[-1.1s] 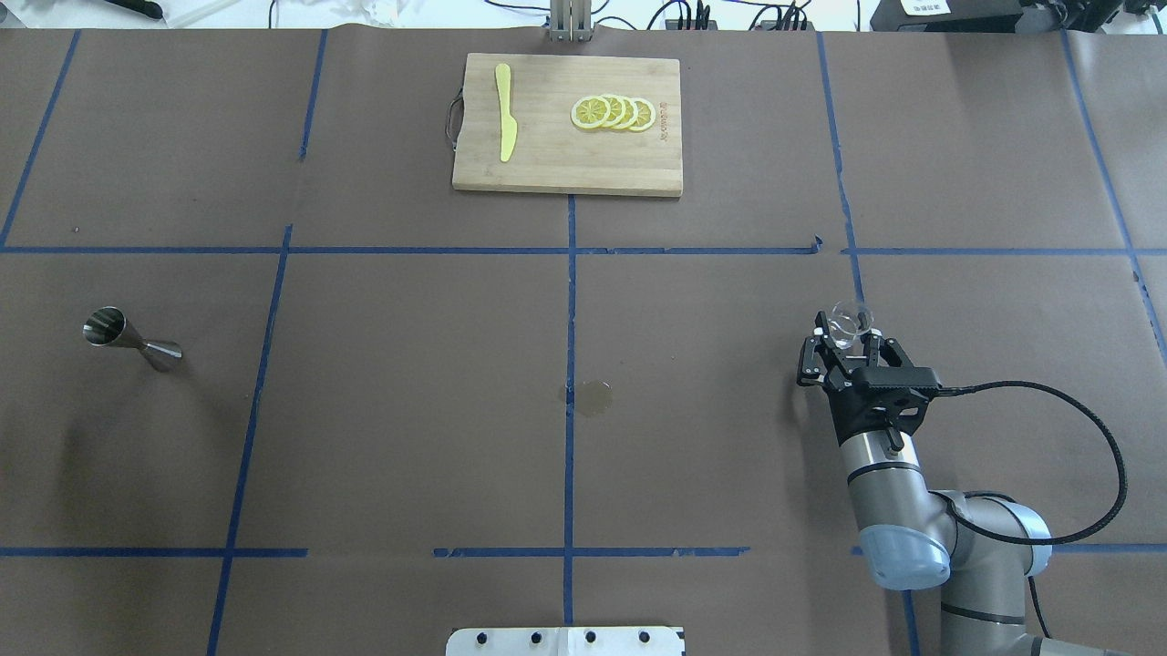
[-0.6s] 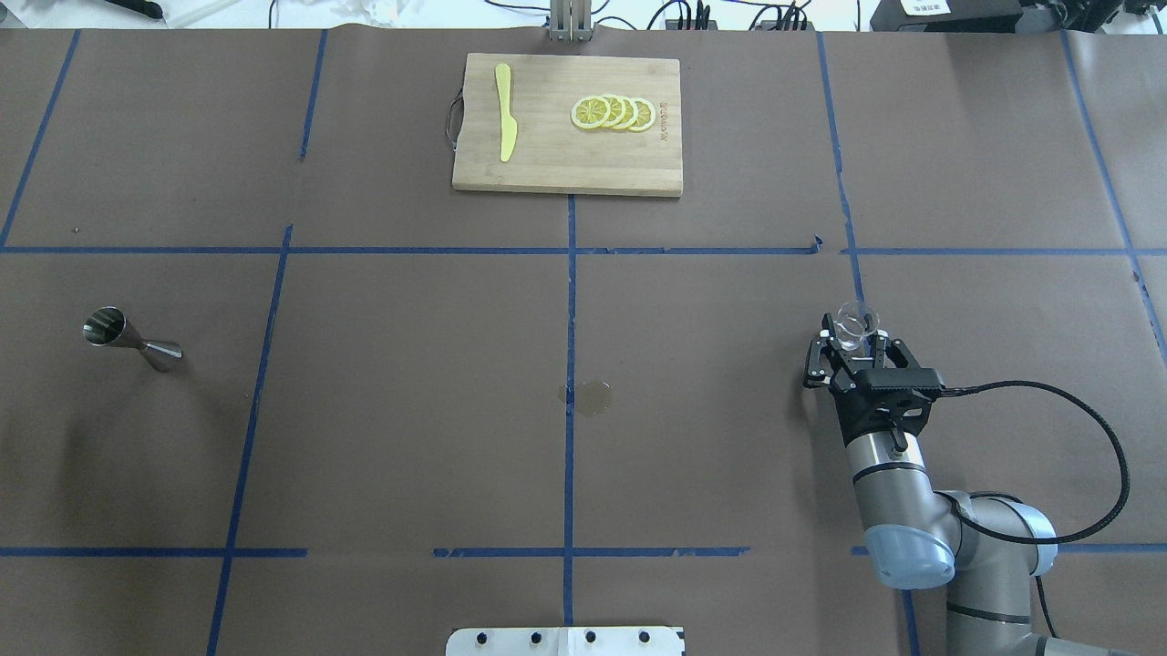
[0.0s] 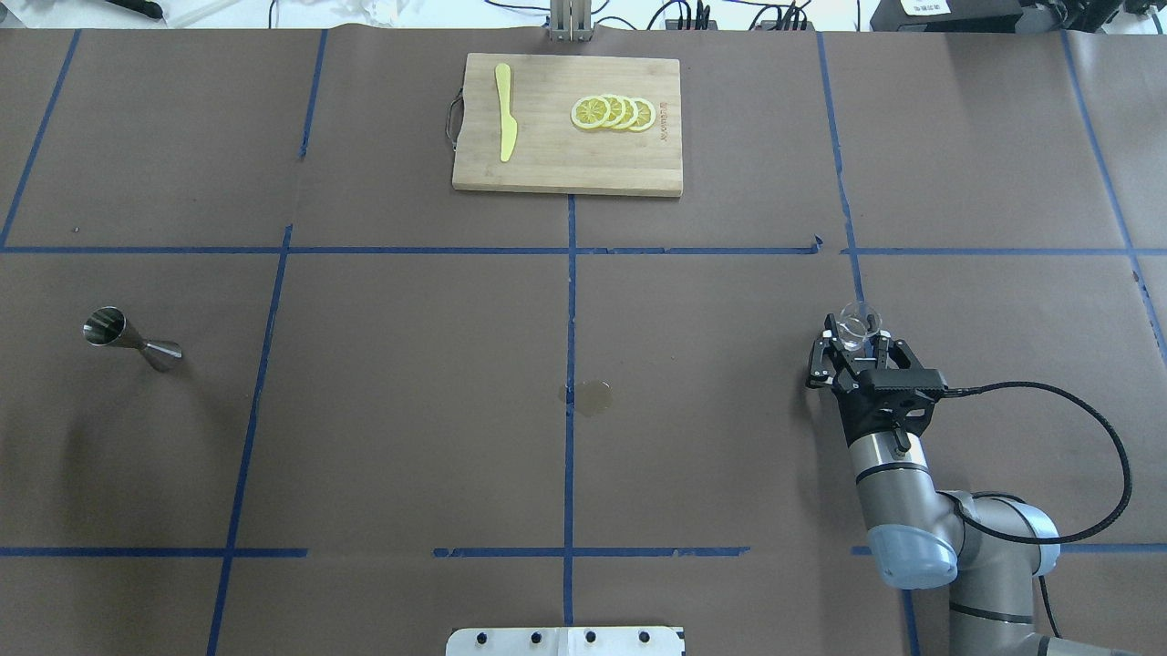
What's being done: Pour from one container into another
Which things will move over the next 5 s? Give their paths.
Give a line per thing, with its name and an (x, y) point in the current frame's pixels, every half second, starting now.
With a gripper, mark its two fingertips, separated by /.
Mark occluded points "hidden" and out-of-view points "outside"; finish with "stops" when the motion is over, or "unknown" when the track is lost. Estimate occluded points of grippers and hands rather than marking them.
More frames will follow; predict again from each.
robot's right gripper: (831, 316)/(866, 316) (830, 326)/(889, 324) (833, 330)/(898, 326) (853, 361)/(919, 353) (925, 379)/(994, 366) (980, 353)/(1047, 335) (984, 262)/(1049, 244) (1039, 199)/(1105, 176) outside outside outside

